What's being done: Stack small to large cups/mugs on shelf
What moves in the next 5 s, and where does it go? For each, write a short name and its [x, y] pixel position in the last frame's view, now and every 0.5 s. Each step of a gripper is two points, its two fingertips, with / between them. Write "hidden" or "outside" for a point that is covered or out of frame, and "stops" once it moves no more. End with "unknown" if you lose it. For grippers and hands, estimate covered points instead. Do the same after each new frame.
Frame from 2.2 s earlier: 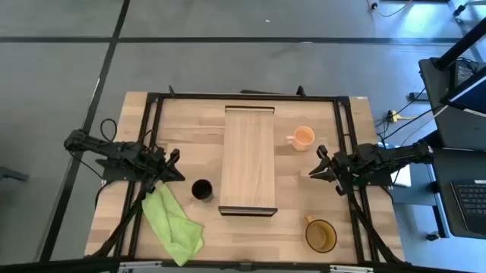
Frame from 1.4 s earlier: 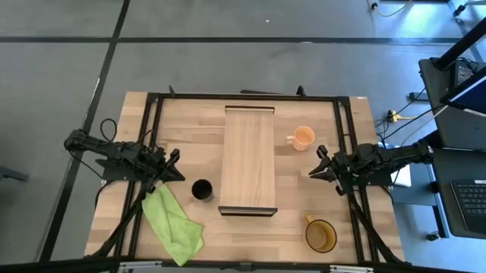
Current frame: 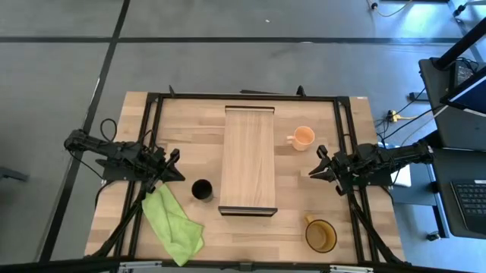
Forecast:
robot's left gripper: [185, 180]/[185, 180] [185, 180]/[185, 180] [185, 180]/[185, 180] [185, 180]/[185, 180] [185, 180]/[185, 180] [186, 175]/[186, 175] [181, 159]/[181, 159] [177, 143]/[177, 143] stops
robot's right gripper: [310, 177]/[309, 175] [310, 177]/[309, 175] [310, 177]/[309, 175] [310, 177]/[309, 175] [310, 177]/[309, 175] [310, 177]/[309, 175] [310, 176]/[309, 174] [314, 172]/[313, 170] [320, 152]/[319, 151] [321, 152]/[319, 151] [326, 153]/[324, 151]

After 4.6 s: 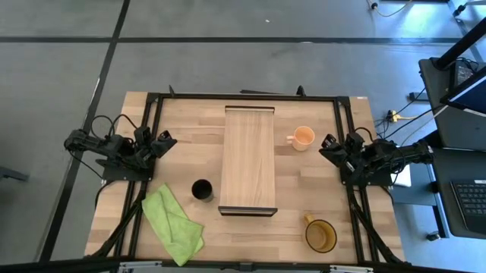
robot's left gripper: [177, 141]/[177, 141] [177, 141]/[177, 141] [177, 140]/[177, 140] [177, 137]/[177, 137] [173, 132]/[173, 132] [183, 142]/[183, 142] [183, 149]/[183, 149] [179, 154]/[179, 154] stops
robot's right gripper: [320, 152]/[319, 151] [327, 152]/[326, 151] [327, 152]/[326, 151] [326, 146]/[325, 145] [337, 121]/[336, 119] [310, 135]/[311, 134] [292, 142]/[293, 140] [272, 144]/[273, 142] [305, 134]/[307, 133] [302, 137]/[303, 136] [297, 128]/[304, 126]

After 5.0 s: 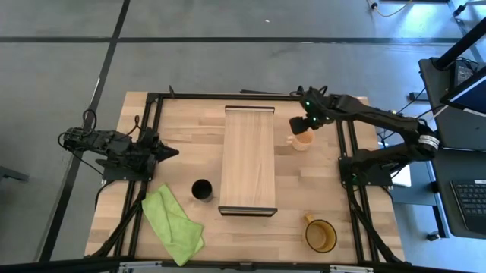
small peach mug: [302, 138] [302, 138] [302, 138] [302, 138] [304, 136] [290, 131] [266, 127] [250, 125] stops
robot's right gripper: [297, 128]/[304, 126] [310, 129]/[315, 125] [311, 135]/[316, 132] [309, 134]/[312, 133] [311, 131]/[311, 131] [303, 121]/[303, 121] [270, 117]/[271, 117] [262, 120]/[262, 120] [263, 121]/[264, 121] [261, 120]/[265, 118] [274, 111]/[280, 108]

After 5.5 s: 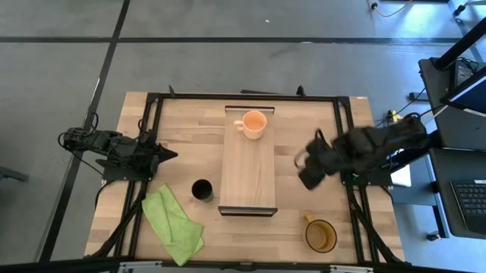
large mustard yellow mug: [320, 235] [320, 235] [320, 235] [320, 235] [320, 235] [318, 236] [316, 233] [311, 222] [311, 204] [302, 181] [281, 171]
robot's right gripper: [312, 176]/[318, 172] [331, 217]/[335, 212] [333, 227]/[340, 220] [326, 235]/[337, 229] [323, 233]/[333, 227] [327, 229]/[330, 228] [326, 225]/[326, 224] [321, 219]/[322, 219] [324, 202]/[325, 202] [315, 174]/[315, 173] [286, 156]/[286, 156]

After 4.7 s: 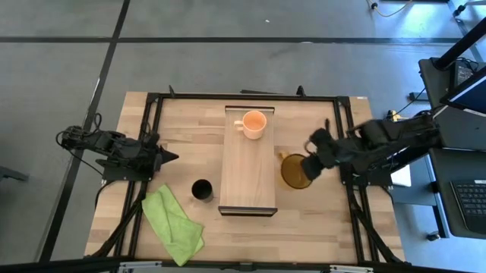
large mustard yellow mug: [295, 171] [272, 171] [259, 162] [256, 156] [254, 155] [253, 154] [251, 152] [248, 151] [247, 151] [250, 152] [251, 153]
robot's right gripper: [305, 164]/[305, 164] [274, 157]/[274, 157] [261, 151]/[261, 151] [259, 145]/[259, 145] [253, 145]/[253, 145] [253, 143]/[253, 141] [253, 144]/[253, 142] [252, 142]/[252, 136] [252, 141]/[252, 135] [252, 138]/[252, 137] [254, 140]/[254, 140]

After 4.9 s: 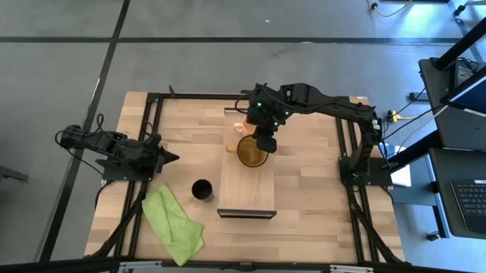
robot's left gripper: [179, 158]/[179, 158] [179, 158]/[179, 158] [179, 158]/[179, 158] [179, 158]/[179, 158] [179, 158]/[179, 158] [179, 158]/[179, 158] [179, 158]/[179, 158] [179, 158]/[179, 158] [182, 156]/[182, 156] [193, 180]/[193, 180] [198, 196]/[197, 201]
robot's right gripper: [254, 139]/[254, 139] [254, 140]/[254, 140] [255, 136]/[255, 135] [254, 138]/[254, 138] [256, 143]/[256, 143] [256, 143]/[256, 143] [256, 143]/[256, 141] [256, 141]/[257, 137] [249, 123]/[249, 117] [280, 129]/[282, 123] [286, 144]/[288, 138]

